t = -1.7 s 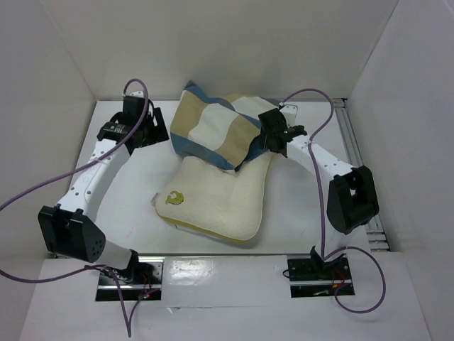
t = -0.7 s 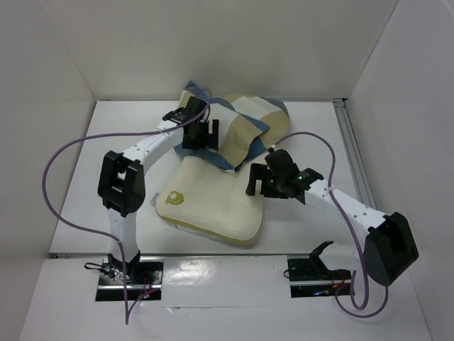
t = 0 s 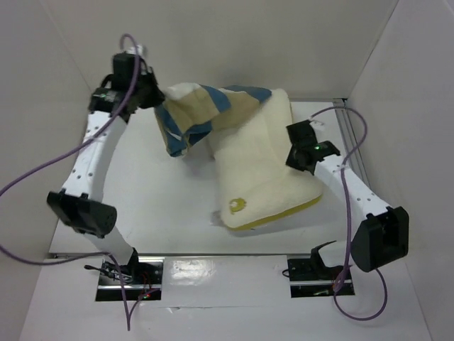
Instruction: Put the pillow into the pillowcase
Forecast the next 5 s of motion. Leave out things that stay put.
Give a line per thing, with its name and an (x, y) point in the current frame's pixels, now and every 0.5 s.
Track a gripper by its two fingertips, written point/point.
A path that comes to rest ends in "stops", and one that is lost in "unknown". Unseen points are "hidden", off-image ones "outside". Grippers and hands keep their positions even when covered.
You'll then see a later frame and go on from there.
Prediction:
cream pillow with yellow edge: (260, 160) (277, 157) (294, 155) (306, 153) stops
blue, tan and white checked pillowcase: (204, 112) (190, 122) (175, 132) (166, 139) (173, 141) (185, 144) (199, 156) (189, 167) (185, 168) (185, 153) (186, 138)
robot's left gripper: (166, 98)/(166, 98) (150, 91)/(150, 91) (149, 92)/(149, 92) (155, 94)/(155, 94) (161, 102)/(161, 102) (157, 101)/(157, 101) (162, 117)/(182, 112) (150, 163)/(171, 158) (162, 155)/(162, 155) (129, 113)/(129, 113) (110, 114)/(110, 114)
robot's right gripper: (294, 164)/(294, 164) (243, 151)/(269, 150) (278, 175)/(279, 175) (201, 154)/(223, 143) (187, 140)/(187, 140) (226, 119)/(226, 119) (236, 112)/(256, 110) (213, 161)/(233, 155) (192, 212)/(192, 212) (238, 143)/(238, 143) (271, 125)/(271, 125)

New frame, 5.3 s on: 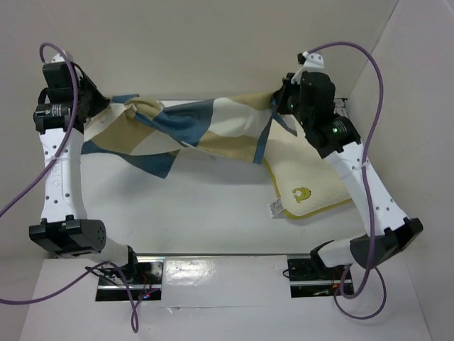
blue, tan and white checked pillowcase: (186, 130) (178, 149) (167, 162) (166, 163) (167, 172) (186, 181) (187, 181) (174, 141) (164, 115) (173, 139) (168, 145)
robot's left gripper: (106, 100)/(106, 100) (155, 132)/(169, 128) (124, 143)/(142, 132) (139, 171)/(154, 162) (161, 189)/(161, 189) (162, 161)/(180, 153) (155, 167)/(170, 159) (159, 149)/(159, 149) (112, 117)/(112, 117) (136, 164)/(150, 153) (137, 188)/(153, 176)
robot's right gripper: (276, 94)/(276, 94) (234, 85)/(253, 86) (198, 155)/(217, 150) (200, 188)/(218, 185) (205, 159)/(205, 159) (210, 142)/(228, 143) (207, 189)/(226, 182) (211, 172)/(211, 172) (207, 96)/(207, 96) (219, 127)/(238, 126) (213, 172)/(234, 166)

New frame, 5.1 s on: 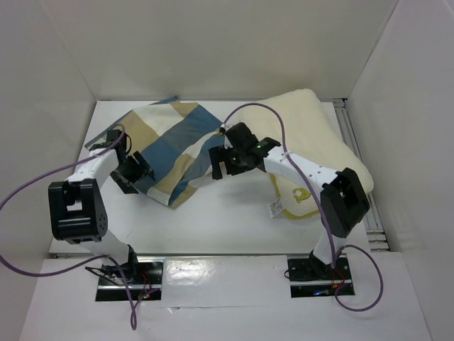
blue, tan and white checked pillowcase: (167, 147) (168, 148) (180, 138) (181, 138) (181, 139) (181, 141) (184, 140) (184, 142) (184, 141) (184, 144) (184, 146)
robot's left gripper: (138, 192)/(153, 179) (148, 178)/(148, 178) (154, 131)/(154, 131) (154, 130)/(154, 130) (152, 131)/(152, 131) (150, 128)/(150, 128) (157, 110)/(157, 110) (156, 112)/(156, 112) (154, 113)/(154, 113) stops
robot's right gripper: (213, 177)/(234, 171) (192, 206)/(212, 196) (169, 192)/(190, 183) (152, 184)/(174, 177) (157, 168)/(157, 168) (206, 160)/(206, 160) (188, 129)/(210, 124) (162, 175)/(184, 167) (200, 159)/(212, 156) (219, 141)/(224, 140) (220, 163)/(239, 166)

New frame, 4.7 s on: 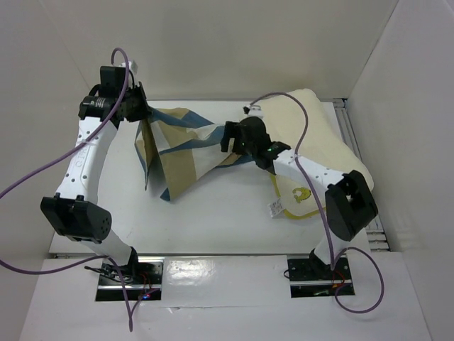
blue, tan and white checked pillowcase: (184, 146) (184, 146) (185, 143) (199, 137) (205, 164) (206, 176) (206, 176) (195, 174) (179, 172) stops
robot's left gripper: (152, 113)/(152, 113) (152, 113)/(152, 113) (149, 112)/(149, 112) (142, 115)/(142, 115) (138, 139)/(157, 132) (151, 149)/(169, 142) (158, 153)/(174, 148) (153, 139)/(153, 139) (125, 138)/(128, 136) (168, 139)/(184, 135) (194, 171)/(208, 171)
robot's right gripper: (221, 143)/(242, 144) (216, 157)/(232, 158) (228, 142)/(228, 142) (252, 107)/(252, 107) (252, 124)/(273, 125) (240, 167)/(261, 164) (252, 158)/(275, 158) (255, 157)/(278, 157) (263, 164)/(287, 164) (271, 182)/(292, 182) (292, 174)/(292, 174)

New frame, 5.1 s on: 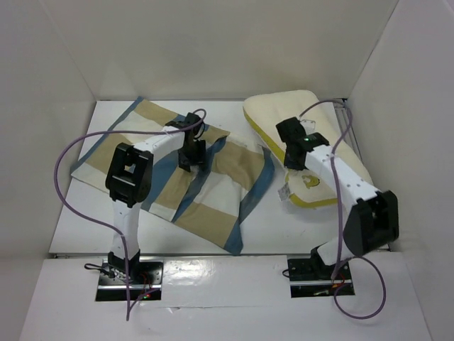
cream pillow with yellow edge: (307, 147) (310, 152) (310, 152) (303, 156) (271, 181) (268, 181) (269, 182) (273, 183) (275, 186) (273, 189) (271, 193)
blue, tan and white checked pillowcase: (179, 172) (174, 171) (173, 170) (173, 171) (173, 172) (173, 172) (173, 172) (175, 172) (174, 170) (173, 168) (171, 167)
robot's left gripper: (189, 171)/(203, 170) (178, 167)/(192, 164) (179, 159)/(194, 156) (175, 156)/(190, 154) (154, 148)/(168, 143) (176, 171)/(183, 169) (178, 178)/(185, 176) (181, 176)/(181, 176) (178, 153)/(178, 153) (179, 149)/(179, 149) (176, 143)/(176, 143)
robot's right gripper: (296, 167)/(296, 167) (279, 165)/(304, 167) (257, 136)/(261, 136) (267, 123)/(267, 123) (223, 197)/(236, 189) (218, 146)/(237, 142) (213, 160)/(225, 158) (228, 162)/(228, 162) (228, 168)/(228, 168) (227, 163)/(227, 163) (227, 184)/(227, 184)

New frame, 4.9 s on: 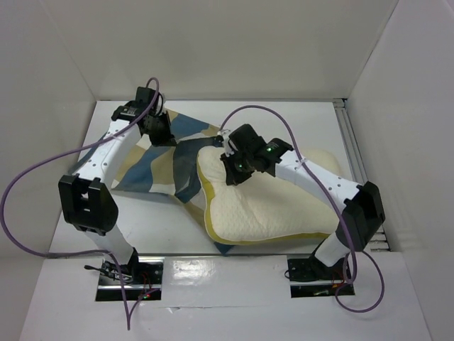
cream pillow with yellow edge: (272, 194) (266, 188) (259, 184) (250, 176) (252, 172) stops
robot's left gripper: (176, 144)/(176, 144) (177, 151)/(177, 151) (175, 156)/(175, 156) (176, 157)/(176, 157) (175, 161)/(175, 161) (171, 164)/(189, 161) (177, 159)/(192, 157) (177, 160)/(193, 154) (179, 154)/(195, 148) (177, 156)/(190, 151) (179, 152)/(179, 152)
robot's right gripper: (228, 182)/(228, 182) (215, 175)/(215, 175) (209, 169)/(209, 169) (208, 145)/(208, 145) (212, 142)/(212, 142) (210, 145)/(210, 145) stops

